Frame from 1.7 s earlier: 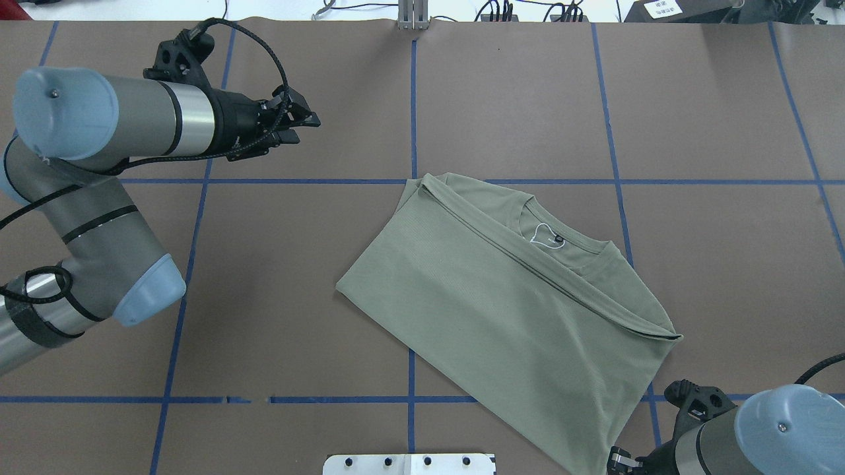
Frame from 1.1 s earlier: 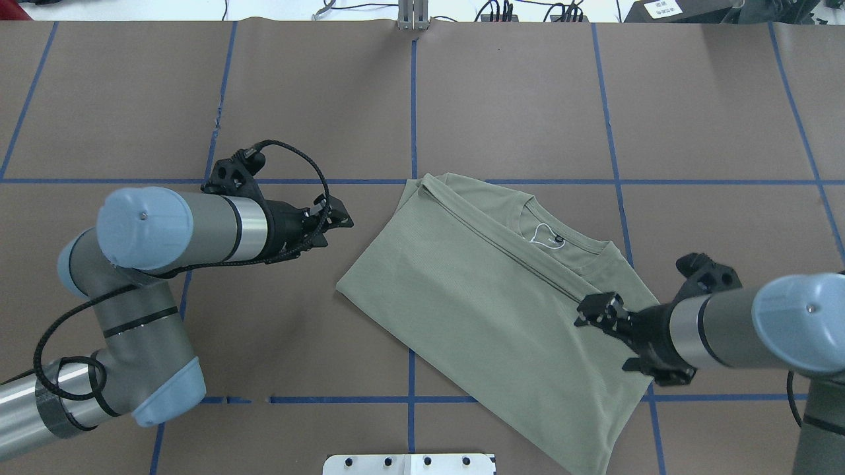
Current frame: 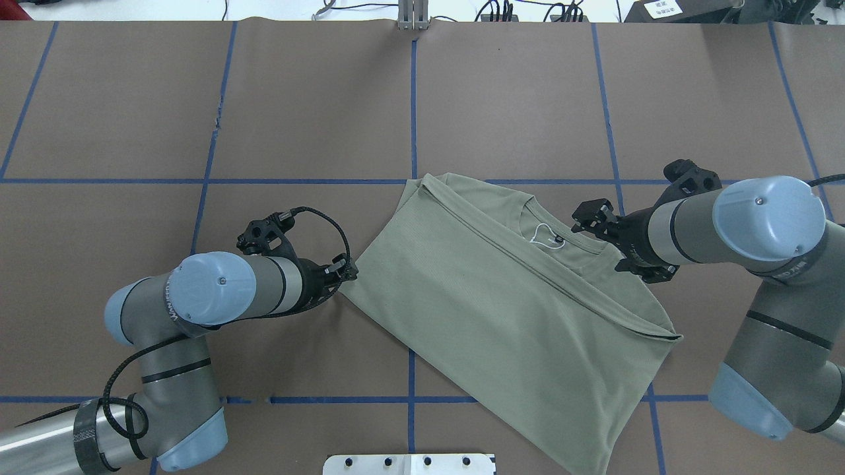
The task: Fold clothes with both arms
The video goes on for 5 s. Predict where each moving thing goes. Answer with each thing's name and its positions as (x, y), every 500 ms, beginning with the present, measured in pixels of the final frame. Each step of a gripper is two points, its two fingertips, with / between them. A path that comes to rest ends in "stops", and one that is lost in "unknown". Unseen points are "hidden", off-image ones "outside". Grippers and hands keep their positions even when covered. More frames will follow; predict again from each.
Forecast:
olive green shirt: (520, 309) (520, 309) (520, 309) (460, 283) (406, 242) (392, 219) stops
robot's left gripper: (329, 292)/(354, 278) (333, 293)/(354, 281) (342, 285)/(344, 284) (308, 220)/(309, 220) (306, 106)/(308, 106) (318, 76)/(325, 73) (286, 96)/(301, 90) (268, 109)/(284, 103) (264, 112)/(279, 106) stops
robot's right gripper: (576, 229)/(615, 264) (575, 230)/(615, 265) (575, 231)/(615, 266) (574, 230)/(613, 265) (572, 228)/(612, 263) (566, 226)/(606, 262) (518, 230)/(560, 263) (448, 283)/(500, 298) (422, 314)/(475, 311) (431, 326)/(481, 316) (447, 331)/(496, 320)

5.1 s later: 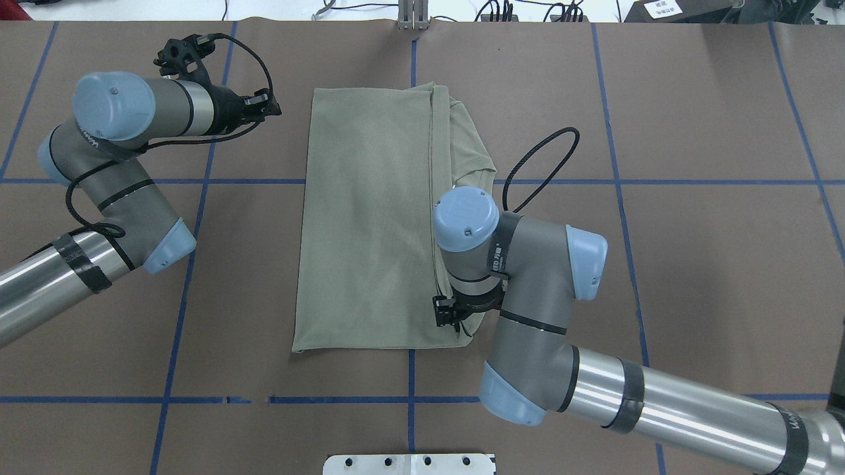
robot's right gripper: (458, 328)/(506, 316) (517, 327)/(566, 312) (500, 317)/(549, 301) (446, 294)/(494, 280) (447, 288)/(494, 275) (492, 281)/(538, 268) (506, 268)/(555, 253) (446, 239)/(494, 227) (435, 228)/(480, 217) (454, 216)/(499, 204) (513, 196)/(557, 183)

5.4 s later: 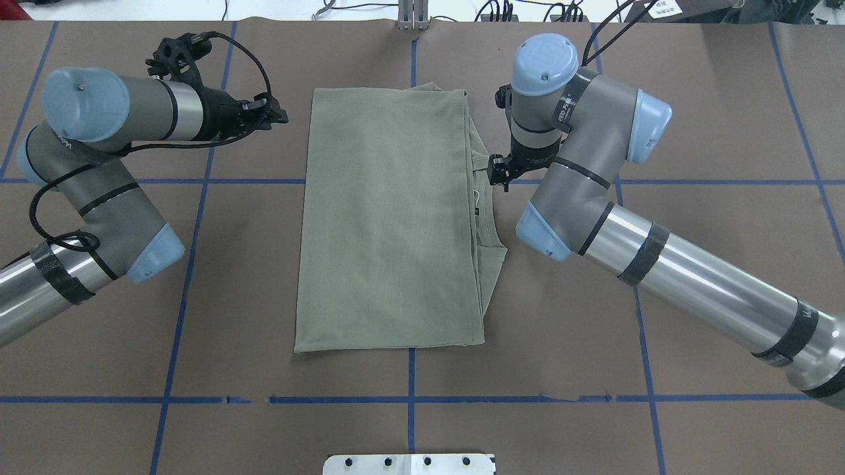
robot's left gripper: (271, 124)/(286, 118) (272, 123)/(288, 116) (271, 122)/(287, 116) (271, 122)/(287, 115) (272, 121)/(288, 114) (270, 122)/(286, 115) (266, 125)/(283, 118) (266, 125)/(282, 118) (266, 125)/(282, 118) (267, 124)/(283, 117) (283, 147)/(300, 135)
robot's right gripper: (506, 191)/(552, 182) (469, 233)/(517, 246) (451, 268)/(492, 298) (447, 294)/(485, 327) (454, 301)/(490, 331) (463, 311)/(486, 331) (463, 313)/(485, 331) (461, 316)/(479, 331) (470, 324)/(472, 326) (473, 323)/(475, 324) (480, 326)/(482, 327)

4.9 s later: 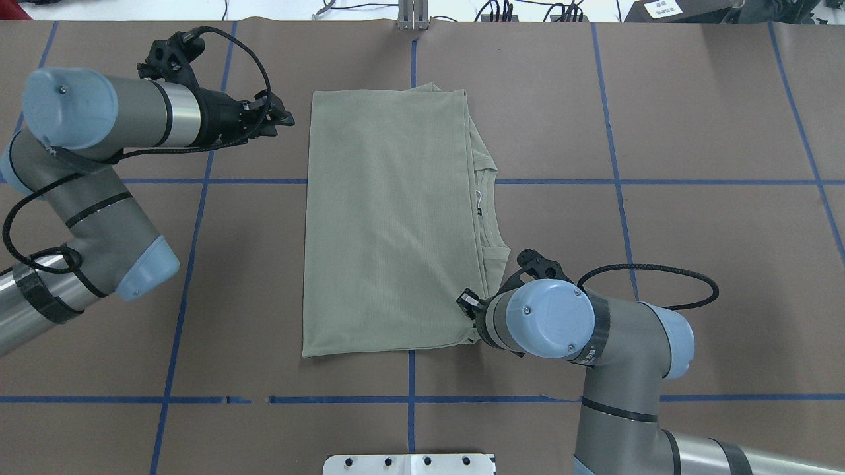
olive green shirt: (397, 222) (401, 228) (404, 234) (407, 239) (407, 239) (410, 249) (418, 273) (423, 277) (424, 256) (425, 235) (423, 228)
robot's left gripper: (275, 131)/(292, 121) (289, 227)/(306, 212) (295, 328)/(316, 310) (304, 370)/(325, 353) (310, 377)/(329, 363) (323, 369)/(324, 368) (321, 377)/(322, 377) (343, 402)/(344, 401) (357, 302)/(358, 301) (338, 221)/(338, 221) (337, 192)/(337, 191)
robot's right gripper: (478, 323)/(481, 325) (486, 339)/(488, 340) (487, 344)/(489, 346) (488, 345)/(490, 346) (488, 345)/(491, 347) (488, 345)/(490, 347) (494, 367)/(496, 369) (510, 369)/(512, 371) (500, 283)/(502, 285) (500, 223)/(502, 225) (489, 197)/(491, 199)

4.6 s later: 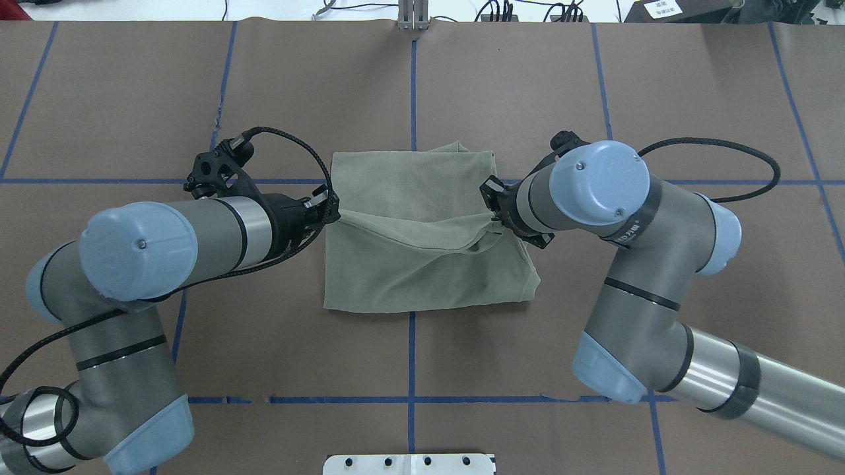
olive green shirt: (425, 232) (423, 228) (420, 223) (417, 219) stops
robot's left gripper: (336, 216)/(336, 216) (337, 188)/(338, 187) (331, 165)/(332, 164) (294, 126)/(309, 119) (273, 115)/(291, 109) (157, 86)/(175, 87) (14, 46)/(35, 52) outside outside outside outside
robot's right gripper: (498, 220)/(500, 222) (487, 194)/(489, 196) (483, 173)/(488, 177) (521, 105)/(554, 123) (584, 90)/(625, 107) (717, 84)/(761, 92) (812, 85)/outside (842, 120)/outside outside outside outside

